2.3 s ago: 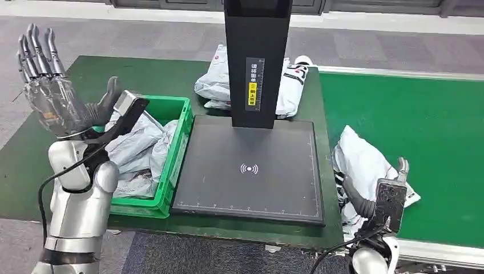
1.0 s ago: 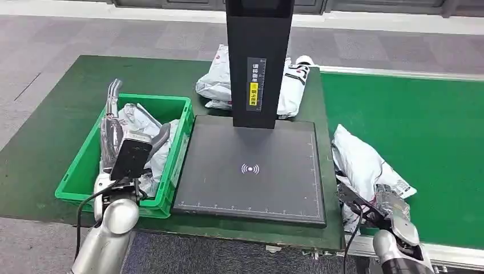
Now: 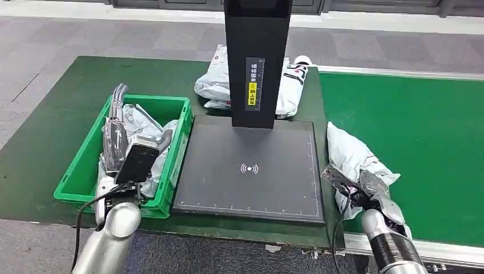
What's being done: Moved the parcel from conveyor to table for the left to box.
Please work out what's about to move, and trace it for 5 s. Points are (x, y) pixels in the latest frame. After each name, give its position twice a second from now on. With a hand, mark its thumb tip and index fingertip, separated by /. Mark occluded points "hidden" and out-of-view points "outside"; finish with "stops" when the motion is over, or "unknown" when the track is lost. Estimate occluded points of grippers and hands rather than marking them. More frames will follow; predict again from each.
white plastic mailer parcel: (357, 168) (350, 165) (340, 157) (351, 145) (299, 131) (270, 136) (251, 146) (250, 157) (321, 176) (340, 192) (317, 184)
left robot hand: (169, 131)/(126, 86) (171, 134)/(128, 86) (168, 140)/(123, 95) (170, 141)/(126, 96) (182, 133)/(137, 86) (185, 132)/(142, 84) (186, 133)/(145, 86) (186, 136)/(147, 90) (182, 147)/(151, 102) (189, 154)/(169, 107) (196, 154)/(181, 104)
right robot hand: (344, 182)/(361, 172) (338, 173)/(352, 164) (340, 173)/(357, 148) (363, 163)/(392, 126) (311, 135)/(325, 100) (288, 135)/(296, 103) (278, 143)/(283, 113) (283, 154)/(292, 120) (345, 177)/(393, 115) (380, 174)/(449, 129) (351, 154)/(407, 109)

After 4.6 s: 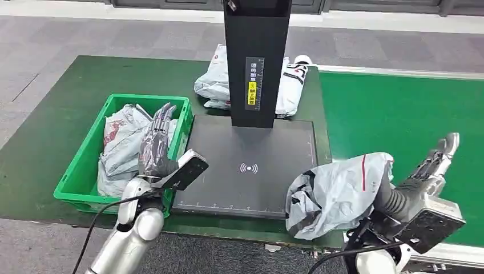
white plastic mailer parcel: (337, 195) (313, 181) (320, 151) (334, 116) (336, 110) stops
left robot hand: (192, 155)/(175, 107) (196, 154)/(182, 104) (190, 159)/(174, 109) (182, 165)/(163, 117) (178, 170)/(159, 122) (176, 174)/(158, 126) (175, 176)/(158, 129) (175, 177)/(157, 132) (174, 178)/(157, 134) (173, 180)/(157, 136) (171, 186)/(154, 140)
right robot hand: (383, 170)/(455, 135) (343, 150)/(395, 103) (356, 112)/(399, 73) (381, 70)/(419, 44) (383, 88)/(413, 64) (378, 121)/(400, 97) (373, 136)/(392, 114) (369, 138)/(388, 122) (365, 141)/(384, 129) (367, 141)/(385, 133) (364, 138)/(386, 128)

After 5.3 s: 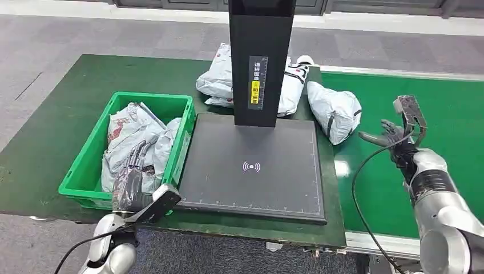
white plastic mailer parcel: (334, 111) (334, 111) (334, 112) (334, 112) (334, 112) (349, 148) (358, 173) (358, 173) (359, 173) (363, 178) (369, 183)
left robot hand: (168, 191)/(150, 144) (173, 190)/(156, 142) (178, 189)/(162, 141) (179, 190)/(162, 141) (180, 190)/(163, 141) (178, 189)/(161, 140) (174, 190)/(157, 142) (167, 195)/(146, 147) (159, 201)/(135, 153) (160, 197)/(137, 150) (163, 192)/(140, 145)
right robot hand: (359, 135)/(382, 121) (338, 147)/(347, 125) (316, 160)/(312, 129) (308, 153)/(306, 130) (300, 146)/(300, 132) (287, 146)/(288, 132) (275, 155)/(271, 129) (291, 144)/(296, 109) (321, 125)/(342, 85) (341, 171)/(364, 137) (352, 208)/(374, 189)
human hand: outside outside outside outside (365, 123)/(358, 109) (403, 174)/(390, 162) outside outside outside outside outside

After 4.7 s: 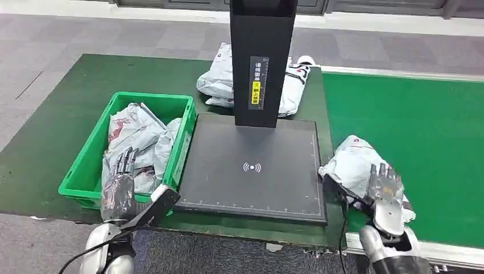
white plastic mailer parcel: (365, 180) (371, 184) (369, 183) (367, 183) (364, 181) (365, 180) (365, 179) (366, 179) (363, 179) (360, 184) (361, 161)
left robot hand: (161, 195)/(138, 149) (165, 190)/(142, 143) (166, 186)/(144, 139) (167, 185)/(144, 139) (167, 188)/(145, 143) (170, 181)/(151, 140) (172, 175)/(156, 136) (172, 172)/(155, 135) (172, 174)/(155, 137) (169, 178)/(151, 139) (168, 182)/(151, 140)
right robot hand: (349, 195)/(374, 165) (354, 214)/(374, 201) (356, 217)/(377, 208) (358, 208)/(380, 196) (378, 187)/(403, 153) (362, 192)/(380, 163) (346, 197)/(357, 172) (340, 198)/(350, 178) (342, 196)/(350, 180) (340, 197)/(347, 181) (365, 154)/(381, 138)

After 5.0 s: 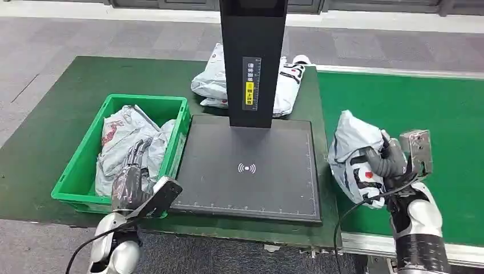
white plastic mailer parcel: (361, 159) (382, 117) (362, 75) (304, 101) (278, 118) (241, 118) (204, 119) (195, 121) stops
left robot hand: (168, 182)/(151, 140) (175, 179)/(160, 139) (184, 172)/(174, 134) (190, 174)/(183, 134) (192, 175)/(185, 135) (194, 174)/(185, 134) (195, 172)/(185, 133) (196, 171)/(188, 134) (195, 171)/(187, 134) (193, 172)/(185, 135) (186, 171)/(172, 133)
right robot hand: (367, 151)/(383, 135) (398, 102)/(416, 83) (369, 49)/(385, 33) (302, 74)/(314, 61) (267, 88)/(276, 73) (240, 93)/(246, 73) (213, 97)/(216, 74) (201, 72)/(207, 77) (229, 62)/(221, 73) (240, 69)/(230, 75) (260, 115)/(262, 93)

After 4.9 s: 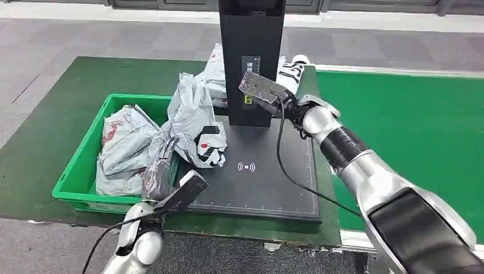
white plastic mailer parcel: (196, 122) (197, 124) (197, 124) (197, 124) (204, 126) (209, 127) (204, 127) (203, 127) (203, 127) (189, 109) (110, 69)
left robot hand: (188, 176)/(178, 139) (178, 154)/(149, 107) (181, 151)/(153, 105) (188, 149)/(169, 103) (211, 153)/(208, 123) (229, 156)/(236, 140) (220, 160)/(226, 146) (216, 160)/(223, 146) (216, 160)/(223, 147) (194, 105)/(193, 85) (110, 54)/(102, 36)
right robot hand: (250, 90)/(247, 83) (304, 216)/(324, 131) (299, 214)/(330, 132) (294, 212)/(334, 134) (293, 214)/(329, 132) (293, 214)/(326, 130) (296, 214)/(332, 130) (300, 210)/(337, 128) (299, 210)/(337, 127) (307, 211)/(349, 130) (308, 207)/(350, 129)

